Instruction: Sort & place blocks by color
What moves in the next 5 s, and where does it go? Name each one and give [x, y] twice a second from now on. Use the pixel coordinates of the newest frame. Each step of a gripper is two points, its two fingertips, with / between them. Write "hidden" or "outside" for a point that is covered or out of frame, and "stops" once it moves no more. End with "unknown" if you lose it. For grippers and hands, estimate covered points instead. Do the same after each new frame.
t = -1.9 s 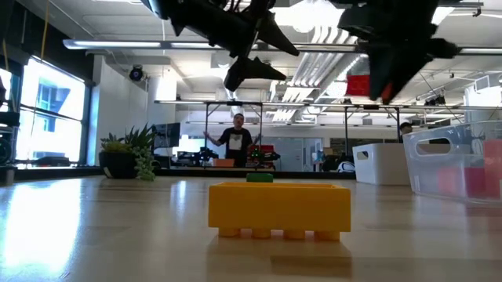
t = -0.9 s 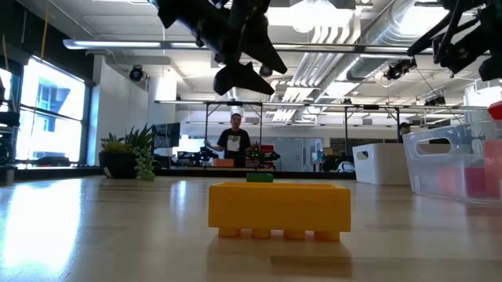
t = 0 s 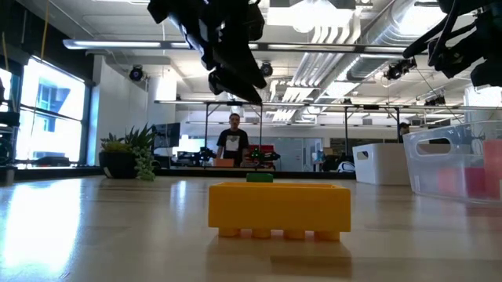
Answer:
green toy brick: [260, 179] [260, 179] [260, 179] [260, 179] [260, 179] [258, 176] [261, 176] [264, 170] [266, 143] [264, 96] [260, 65]
robot's left gripper: [262, 101]/[267, 87] [265, 96]/[248, 101] [276, 125]/[251, 139] [278, 145]/[254, 159] [269, 168]/[242, 182] [276, 168]/[250, 182] [272, 183]/[246, 198] [262, 184]/[256, 188] [267, 155]/[263, 155] [257, 104]/[252, 101] [259, 80]/[255, 75]
robot's right gripper: outside outside [477, 101]/[491, 99] [471, 102]/[486, 100] [463, 102]/[477, 100] [460, 102]/[474, 101] [460, 102]/[474, 101] [448, 101]/[462, 101] [388, 87]/[401, 93] [287, 42]/[303, 60] [257, 21]/[269, 46]

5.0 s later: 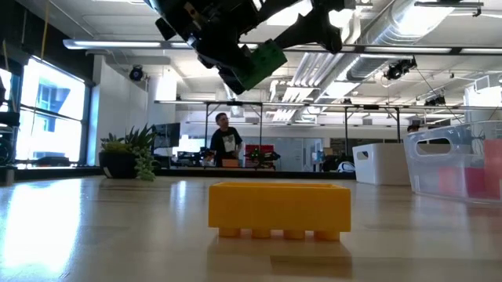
green toy brick: [260, 65] [266, 60] [283, 65] [318, 85] [353, 104] [373, 116] hidden hidden hidden hidden hidden
robot's left gripper: [259, 80]/[255, 75] [279, 64]/[277, 58] [282, 68]/[279, 56] [283, 84]/[284, 69] [281, 88]/[284, 73] [278, 93]/[284, 80] [276, 95]/[282, 82] [276, 95]/[282, 82] [273, 86]/[277, 74] [262, 57]/[266, 46] [224, 52]/[225, 39]
robot's right gripper: [257, 21]/[269, 46] [272, 44]/[280, 62] [276, 54]/[279, 60] [303, 89]/[307, 92] [362, 119]/[365, 118] [381, 121]/[382, 119] [404, 131]/[406, 129] [423, 141]/[426, 139] [419, 142]/[426, 136] [394, 124]/[405, 119] [332, 87]/[348, 94]

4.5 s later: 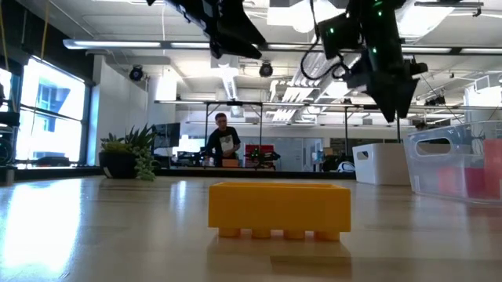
robot's left gripper: [262, 57]/[266, 46] [224, 52]/[225, 39] [198, 55]/[193, 40] [157, 60]/[152, 39] [141, 54]/[147, 29] [138, 54]/[149, 29] [134, 52]/[146, 26] [138, 53]/[148, 28] stops
robot's right gripper: [394, 124]/[405, 119] [332, 87]/[348, 94] [278, 7]/[293, 32] outside outside/[242, 10] [271, 78]/[258, 100] [295, 174]/[279, 176] [308, 194]/[295, 197] [294, 184]/[292, 193] [295, 168]/[285, 186] [312, 190]/[295, 196]

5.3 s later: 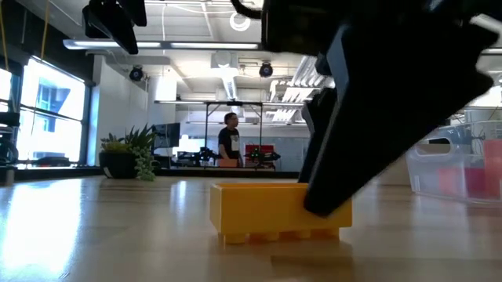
yellow toy brick: [281, 211] [267, 202] [279, 176] [328, 126] [419, 60] hidden hidden hidden hidden hidden hidden
robot's left gripper: [139, 53]/[148, 29] [140, 54]/[147, 30] [144, 48]/[144, 24] [138, 6]/outside [126, 9]/outside [131, 37]/[125, 15] [123, 76]/[115, 56] [117, 66]/[108, 46] [118, 59]/[107, 39] [118, 61]/[110, 40] [120, 63]/[114, 44]
robot's right gripper: [314, 203]/[300, 203] [303, 223]/[298, 221] [299, 206]/[300, 209] [351, 133]/[357, 143] outside outside outside outside outside outside/[429, 12] outside

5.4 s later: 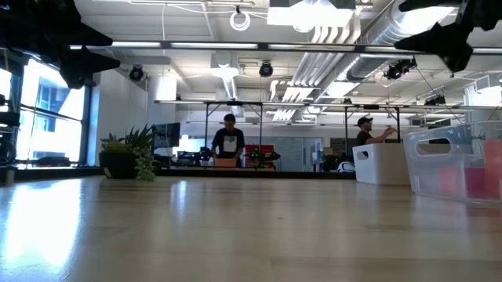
robot's right gripper: [400, 11]/[396, 44] [376, 46]/[370, 70] [374, 65]/[369, 81] [375, 81]/[369, 99] [375, 62]/[372, 76] [385, 84]/[382, 98] [383, 92]/[384, 104] stops

